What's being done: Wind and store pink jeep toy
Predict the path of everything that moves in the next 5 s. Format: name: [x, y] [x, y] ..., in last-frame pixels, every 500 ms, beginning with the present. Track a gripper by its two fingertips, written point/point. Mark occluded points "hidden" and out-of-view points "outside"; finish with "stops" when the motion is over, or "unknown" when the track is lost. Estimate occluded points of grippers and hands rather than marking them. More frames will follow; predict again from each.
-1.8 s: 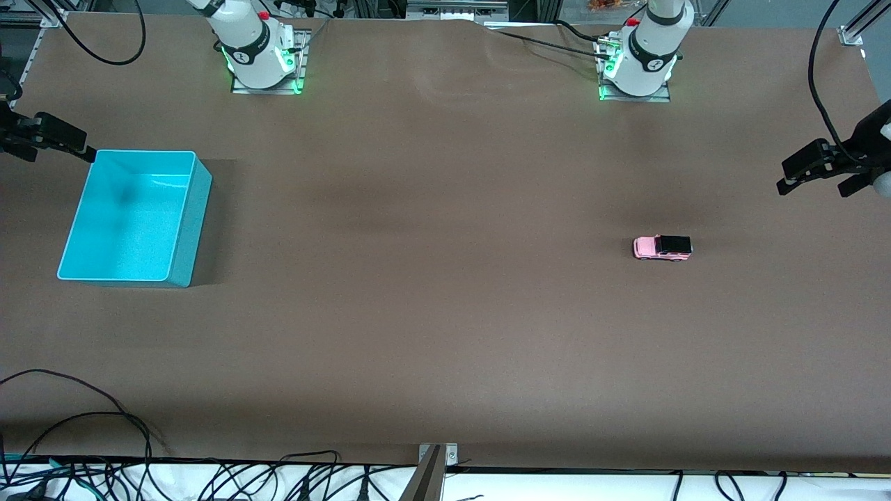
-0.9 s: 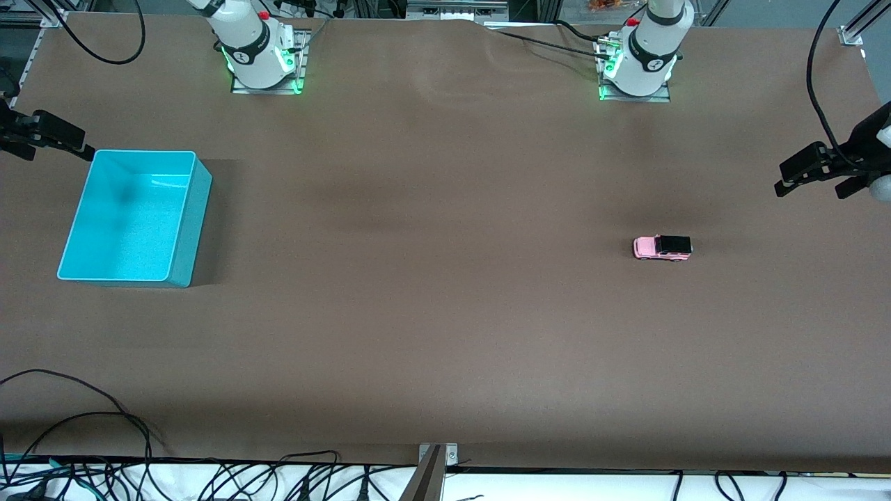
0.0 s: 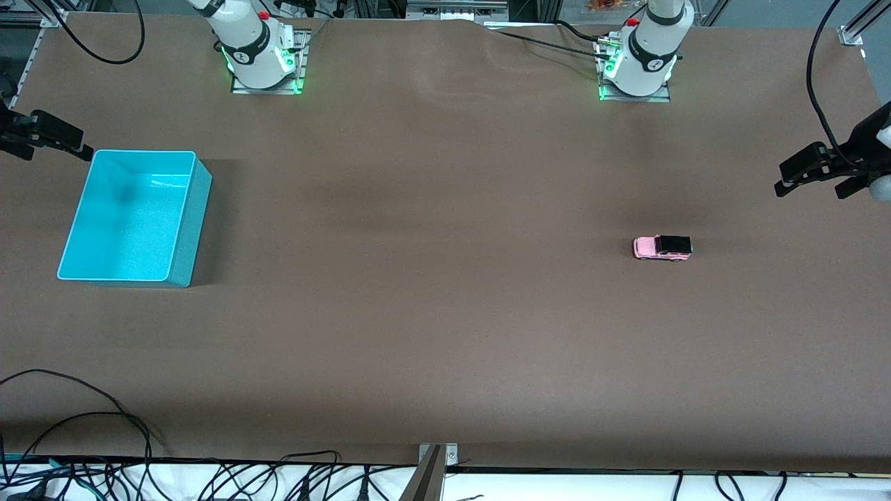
robot's left gripper: [779, 191]/[836, 193] [779, 191]/[836, 193] [779, 191]/[836, 193] [779, 191]/[835, 193] [779, 191]/[836, 193] [779, 191]/[836, 193] [780, 191]/[836, 193] [779, 191]/[836, 193] [779, 192]/[836, 194] [774, 202]/[827, 198] [756, 225]/[795, 202]

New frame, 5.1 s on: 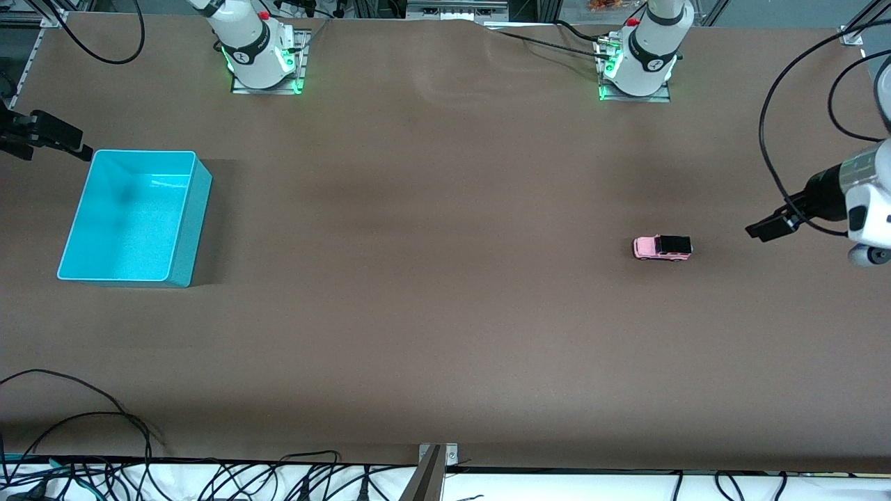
pink toy jeep: [663, 248] [663, 248] [663, 248] [663, 248] [663, 248] [663, 248] [663, 249] [650, 252] [628, 248] [613, 250] [610, 252]
robot's left gripper: [750, 231]/[785, 204] [734, 250]/[753, 210] [709, 263]/[714, 222] [694, 268]/[690, 231] [681, 267]/[677, 231] [672, 264]/[668, 230] [669, 258]/[667, 239] [661, 263]/[658, 244] [634, 257]/[631, 238] [616, 259]/[614, 241] [614, 261]/[611, 242]

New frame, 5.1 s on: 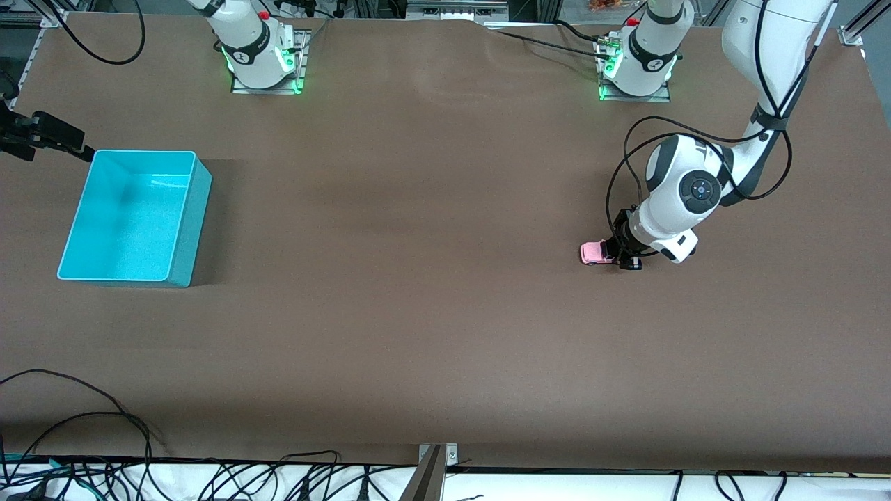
pink toy jeep: [610, 252] [622, 253] [649, 255] [676, 255] [687, 255] [676, 255] [645, 253] [581, 250] [490, 246] [384, 239] [285, 232]
robot's left gripper: [614, 261]/[612, 242] [628, 262]/[625, 244] [657, 264]/[654, 245] [686, 264]/[683, 246] [697, 264]/[695, 246] [695, 269]/[693, 242] [709, 282]/[706, 246] [735, 291]/[733, 251] [752, 287]/[771, 250] [788, 272]/[830, 248] [800, 259]/[852, 253]

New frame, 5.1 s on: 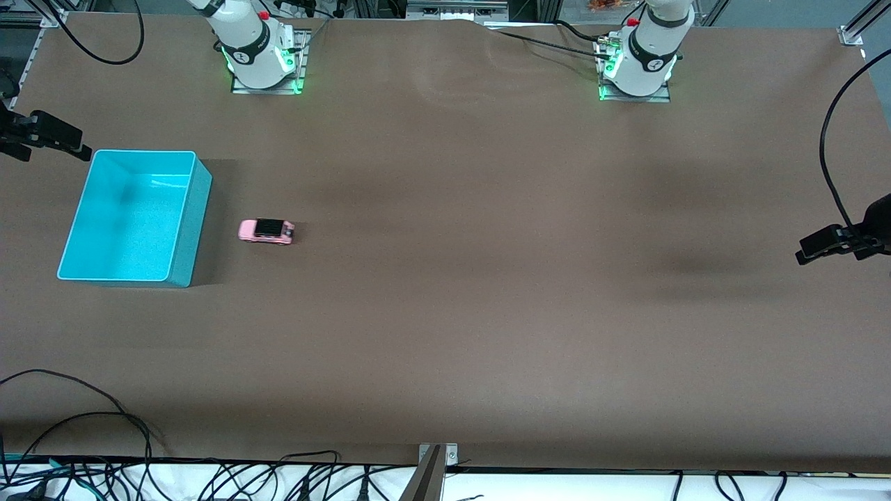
pink toy jeep: [266, 231] [226, 228] stops
robot's left gripper: [801, 258]/[854, 254] [802, 250]/[858, 248] [800, 250]/[856, 248] [803, 248]/[860, 246] [811, 243]/[865, 238] [807, 220]/[860, 215] stops
robot's right gripper: [32, 156]/[87, 155] [32, 156]/[87, 155] [32, 157]/[87, 156] [50, 161]/[105, 158] [58, 153]/[112, 153] [73, 152]/[127, 152] [100, 170]/[152, 168] [134, 192]/[182, 190] [174, 206]/[217, 205] [190, 209]/[230, 208] [196, 205]/[232, 209]

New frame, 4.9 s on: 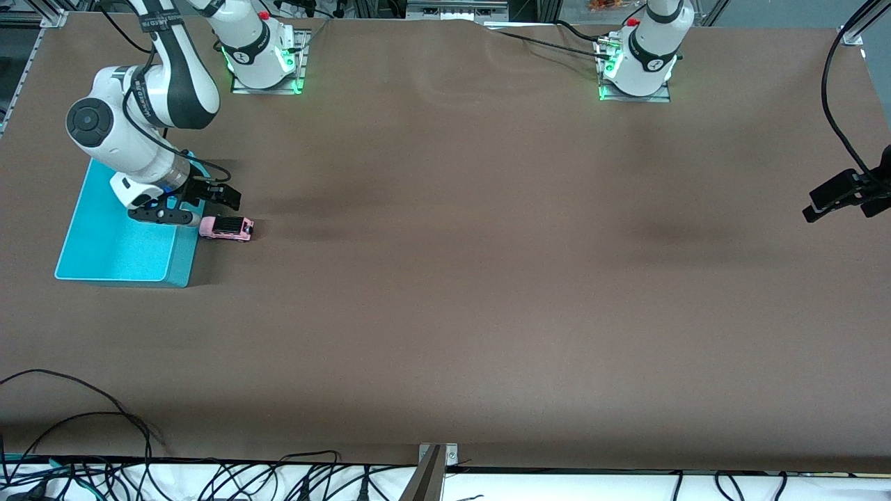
pink toy jeep: [226, 228] [226, 228] [226, 228] [226, 228] [225, 228] [221, 227] [212, 231] [200, 239] [182, 242] [143, 223] [124, 205]
robot's right gripper: [198, 203]/[234, 207] [203, 208]/[232, 224] [216, 206]/[227, 235] [227, 204]/[230, 235] [232, 206]/[233, 238] [232, 217]/[232, 235] [223, 221]/[221, 239] [212, 230]/[209, 248] [192, 229]/[196, 247] [144, 203]/[160, 215] [120, 189]/[138, 196]

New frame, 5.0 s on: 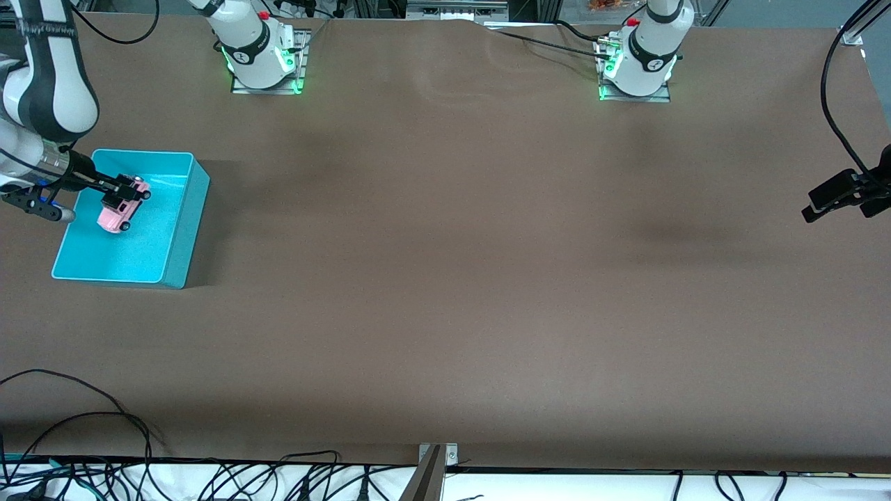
pink toy jeep: [124, 205] [131, 208] [136, 213] stops
robot's left gripper: [807, 216]/[862, 212] [807, 216]/[862, 212] [807, 216]/[862, 212] [807, 216]/[862, 212] [794, 215]/[849, 212] [773, 211]/[828, 211] [778, 211]/[833, 210] [767, 204]/[825, 204] [762, 194]/[819, 194] stops
robot's right gripper: [120, 189]/[138, 196] [127, 191]/[145, 197] [131, 200]/[149, 207] [131, 198]/[148, 205] [137, 199]/[154, 205] [136, 200]/[153, 207] [136, 200]/[167, 212] [129, 201]/[160, 213] [112, 192]/[145, 204] [104, 187]/[138, 198] [82, 174]/[120, 184]

